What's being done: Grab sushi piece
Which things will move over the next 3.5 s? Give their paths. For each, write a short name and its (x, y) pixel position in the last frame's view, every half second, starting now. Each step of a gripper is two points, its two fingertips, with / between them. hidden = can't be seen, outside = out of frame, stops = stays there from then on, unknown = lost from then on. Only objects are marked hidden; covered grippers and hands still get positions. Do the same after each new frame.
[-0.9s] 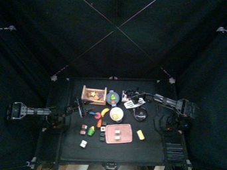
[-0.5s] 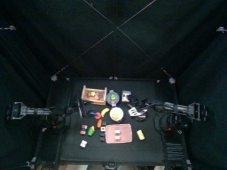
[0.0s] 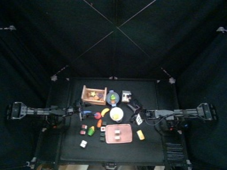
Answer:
robot's left gripper: (94, 106)/(95, 114) (94, 112)/(93, 121) (94, 116)/(92, 125) stops
robot's right gripper: (127, 122)/(130, 118) (126, 126)/(126, 120) (123, 133)/(123, 126) (119, 136)/(119, 129) (118, 137)/(118, 130) (118, 137)/(118, 130) stops

